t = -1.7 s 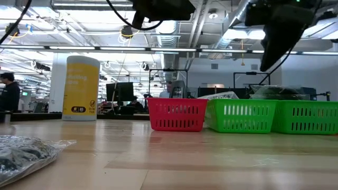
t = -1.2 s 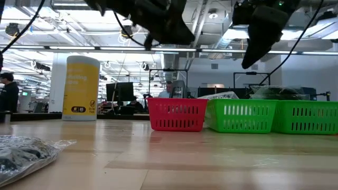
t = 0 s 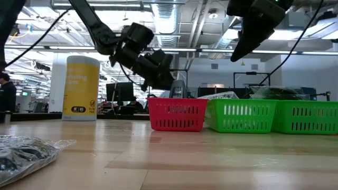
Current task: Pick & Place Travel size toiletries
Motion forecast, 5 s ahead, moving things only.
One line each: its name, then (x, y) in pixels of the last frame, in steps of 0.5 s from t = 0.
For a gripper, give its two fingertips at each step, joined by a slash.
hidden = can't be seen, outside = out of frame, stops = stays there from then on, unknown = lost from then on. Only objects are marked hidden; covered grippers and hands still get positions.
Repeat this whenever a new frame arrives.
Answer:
clear bag of white cotton swabs: hidden hidden hidden hidden hidden hidden (173, 93) (177, 78) (181, 62) (186, 42) (187, 33)
robot's left gripper: (177, 88)/(180, 86) (186, 104)/(189, 102) (186, 104)/(188, 103) (178, 115)/(181, 114) (177, 119)/(178, 119) (180, 104)/(180, 104) (180, 78)/(180, 78) (185, 56)/(185, 56) (187, 45)/(187, 45) (188, 32)/(188, 32) (190, 24)/(190, 24)
robot's right gripper: (232, 60)/(230, 62) (231, 59)/(230, 61) (231, 59)/(230, 61) (231, 60)/(230, 61) (231, 60)/(230, 61) (231, 60)/(230, 61) (231, 60)/(230, 61) (224, 54)/(224, 56) (210, 42)/(211, 46) (201, 34)/(204, 42) (185, 46)/(188, 52)

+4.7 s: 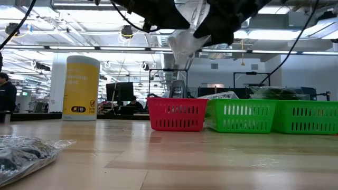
clear bag of white cotton swabs: (187, 34) (187, 32) (191, 36) (212, 51) (230, 64) (239, 72) (244, 85) (244, 95) (241, 98) stops
robot's left gripper: (189, 27)/(189, 27) (190, 24)/(190, 24) (191, 22)/(191, 22) (184, 21)/(185, 20) (176, 4)/(176, 1) outside outside outside outside outside outside
robot's right gripper: (193, 38)/(196, 46) (184, 40)/(186, 44) (189, 48)/(189, 49) (210, 64)/(210, 64) (231, 69)/(230, 69) (239, 79)/(238, 79) (246, 95)/(246, 95) (247, 113)/(245, 113) (246, 111)/(241, 111) (247, 108)/(236, 108) (239, 82)/(227, 86)

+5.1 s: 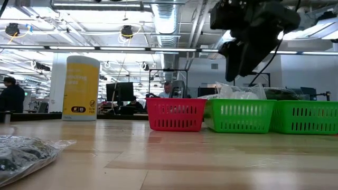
clear bag with round black item: (19, 157) (19, 157) (19, 157) (19, 157) (19, 157) (18, 157) (15, 157) (12, 156) (9, 154) (31, 134) (91, 86)
robot's left gripper: outside (73, 20)/(67, 11) (42, 85)/(8, 60) (70, 120)/(48, 107) (72, 146)/(54, 138) (56, 152)/(27, 144) (42, 174)/(12, 175) (24, 185)/(23, 186) (16, 151)/(16, 151) (67, 113)/(67, 113) (111, 27)/(111, 27)
robot's right gripper: (241, 78)/(228, 82) (251, 52)/(231, 61) (255, 49)/(234, 60) (255, 49)/(234, 59) (255, 49)/(235, 60) (257, 50)/(237, 61) (258, 51)/(237, 61) (258, 51)/(237, 61) (258, 51)/(237, 61) (258, 51)/(237, 61) (249, 47)/(232, 60)

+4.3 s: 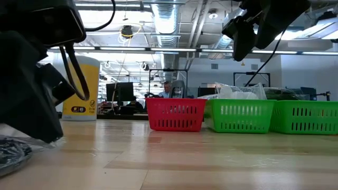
clear bag with round black item: (7, 154) (67, 105) (127, 57) (170, 35) (185, 41) (195, 25) (183, 80) (169, 128) (167, 130) stops
robot's left gripper: (54, 140)/(54, 140) (98, 40)/(98, 40) outside outside (184, 2)/(184, 2) outside outside outside (153, 25)/(152, 18) (136, 81)/(133, 70) (132, 111)/(128, 108)
robot's right gripper: (258, 51)/(237, 61) (255, 49)/(237, 61) (243, 41)/(228, 56) (231, 28)/(218, 47) (221, 13)/(209, 36) outside/(193, 22) (194, 13)/(193, 14) (210, 23)/(210, 23) (219, 20)/(219, 20) (222, 23)/(221, 23) (224, 25)/(223, 25)

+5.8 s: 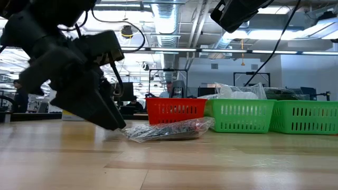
clear bag with round black item: (167, 130) (173, 130) (175, 130) (175, 124) (183, 111) (186, 103) (187, 98) (188, 95) (185, 134) (185, 135) (182, 133)
robot's left gripper: (124, 127)/(117, 130) (126, 140)/(120, 147) (126, 142)/(126, 142) (124, 114)/(124, 114) (139, 79)/(139, 79) (148, 61)/(148, 61) (156, 45)/(156, 45) (165, 40)/(165, 40) stops
robot's right gripper: (224, 25)/(224, 26) (224, 25)/(224, 26) (230, 22)/(229, 22) (231, 23)/(230, 23) (221, 30)/(219, 31) (206, 54)/(189, 60) (184, 55)/(170, 62) (181, 68)/(164, 74) (181, 75)/(179, 76) (227, 84)/(207, 88) (246, 109)/(208, 107)

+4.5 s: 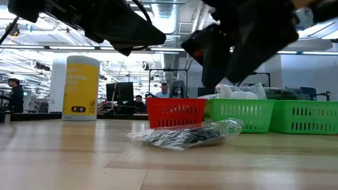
clear bag with round black item: (185, 135) (182, 133) (178, 131) (175, 126) (179, 105) (202, 59) (236, 45) (270, 49) (281, 49) (289, 77) (284, 90)
robot's left gripper: (164, 40)/(164, 40) (164, 41)/(164, 41) (164, 41)/(164, 41) (162, 43)/(162, 43) (162, 43)/(162, 43) (162, 43)/(162, 43) (162, 43)/(162, 43) (163, 42)/(163, 42) (159, 37)/(159, 37) (159, 34)/(159, 34) (160, 33)/(160, 33)
robot's right gripper: (227, 84)/(207, 88) (246, 109)/(208, 107) (241, 151)/(209, 135) (224, 140)/(222, 139) (225, 108)/(225, 108) (242, 51)/(242, 51) (266, 30)/(266, 30) (296, 35)/(296, 35) (307, 34)/(307, 34) (317, 66)/(317, 66) (307, 84)/(307, 84)

